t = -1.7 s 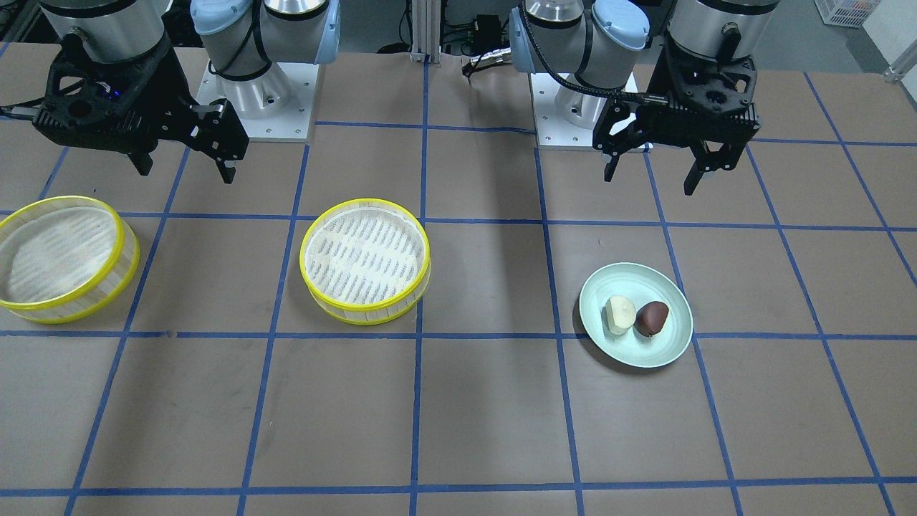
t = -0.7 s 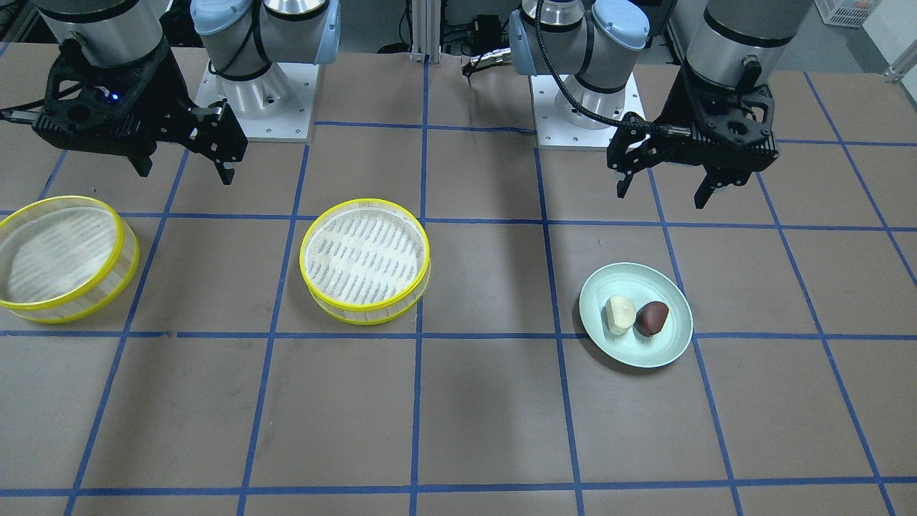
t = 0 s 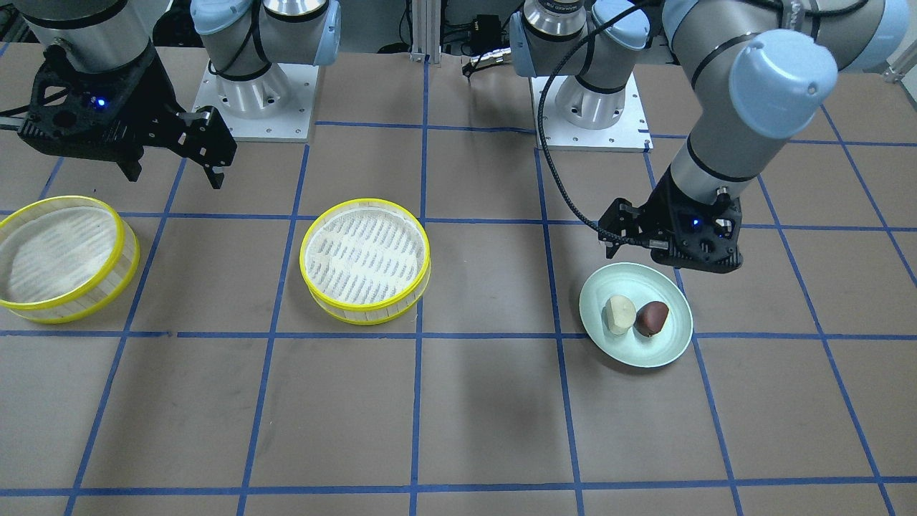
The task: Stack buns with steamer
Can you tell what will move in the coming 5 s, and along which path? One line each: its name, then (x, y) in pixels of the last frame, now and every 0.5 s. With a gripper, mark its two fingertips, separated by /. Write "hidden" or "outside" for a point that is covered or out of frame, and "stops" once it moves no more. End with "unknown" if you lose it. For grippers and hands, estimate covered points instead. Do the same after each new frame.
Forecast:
white bun: (620, 314) (620, 314) (620, 314) (620, 314) (620, 314) (559, 298) (486, 279) (430, 266) (409, 264) (388, 263) (384, 263)
yellow-rimmed steamer tray: (64, 259) (64, 259) (64, 259) (64, 259) (64, 259) (63, 258) (60, 255) (71, 253) (108, 251) (146, 248) (205, 249)
robot's left gripper: (673, 263)/(611, 254) (652, 297)/(597, 287) (641, 313)/(595, 305) (635, 317)/(598, 311) (630, 316)/(617, 314) (621, 303)/(617, 303) (530, 272)/(527, 272) (418, 252)/(415, 252) (391, 250)/(388, 249) (397, 253)/(391, 252) (425, 252)/(389, 252)
robot's right gripper: (218, 183)/(141, 176) (200, 186)/(123, 179) (159, 189)/(82, 183) (87, 201)/(14, 196) (21, 221)/outside (13, 248)/outside outside outside outside (61, 233)/(56, 233) (138, 240)/(133, 239)

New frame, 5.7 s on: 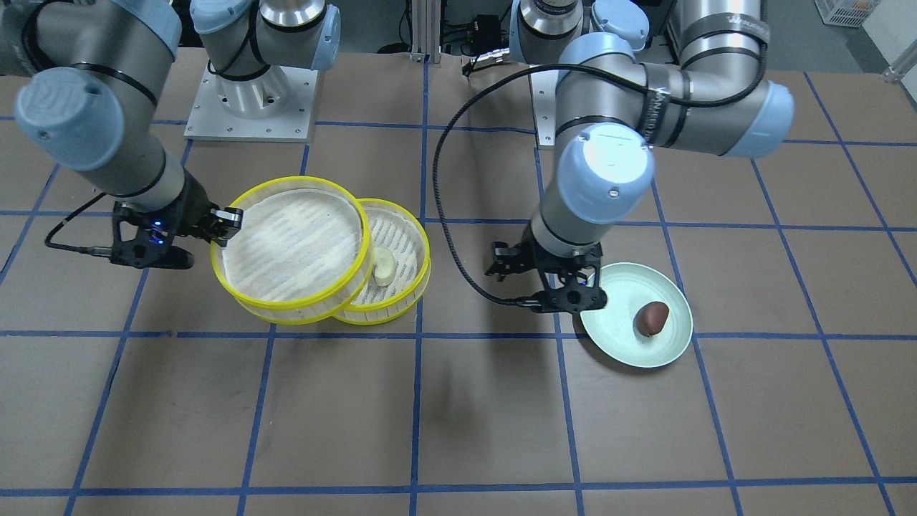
brown bun: (652, 318) (652, 318) (652, 318) (652, 318) (652, 318) (652, 318) (652, 318) (628, 304) (544, 275) (443, 241) (392, 233)
yellow-rimmed steamer tray: (292, 249) (325, 247) (358, 244) stops
robot's left gripper: (554, 271)/(497, 275) (668, 295)/(608, 292) (727, 320)/(669, 311) (709, 330)/(657, 319) (688, 328)/(640, 315) (670, 327)/(628, 314) (658, 322)/(647, 318) (640, 306)/(633, 305) (504, 259)/(499, 259) (416, 225)/(411, 225) (400, 221)/(394, 220)
robot's right gripper: (221, 240)/(216, 239) (281, 241)/(276, 241) (299, 240)/(294, 240) (298, 239)/(293, 239) (297, 239)/(291, 239) (313, 243)/(268, 243) (276, 220)/(205, 218) (159, 170)/(78, 160) (119, 135)/(35, 121) stops

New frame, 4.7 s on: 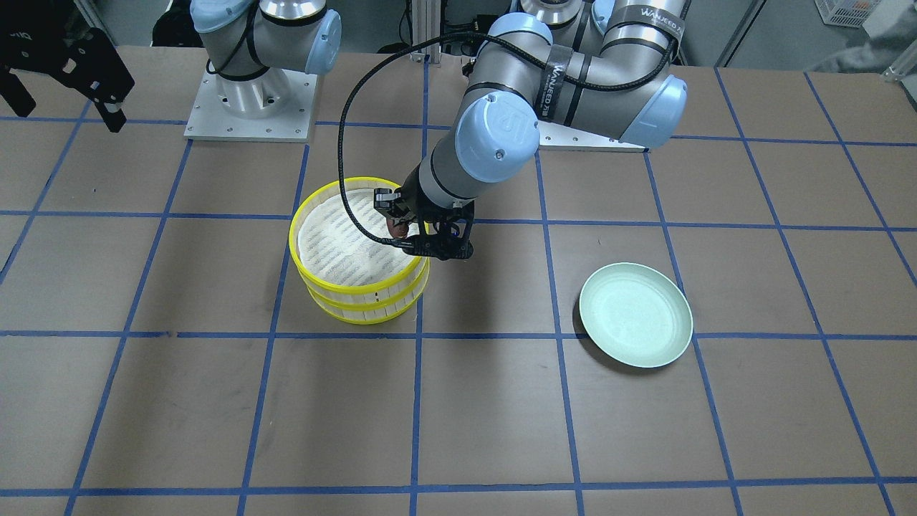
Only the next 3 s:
brown bun: (398, 226) (386, 239) (382, 247) (395, 248) stops
robot's left gripper: (403, 222)/(399, 221) (405, 222)/(387, 220) (432, 226)/(379, 222) (511, 248)/(452, 247) (638, 211)/(570, 209) (718, 187)/(646, 186) (723, 183)/(651, 182)
robot's right gripper: (117, 128)/(33, 113) (120, 129)/(36, 116) (144, 132)/(67, 120) (207, 140)/(133, 127) (230, 151)/(158, 138) (212, 180)/(135, 167) (216, 181)/(139, 168)

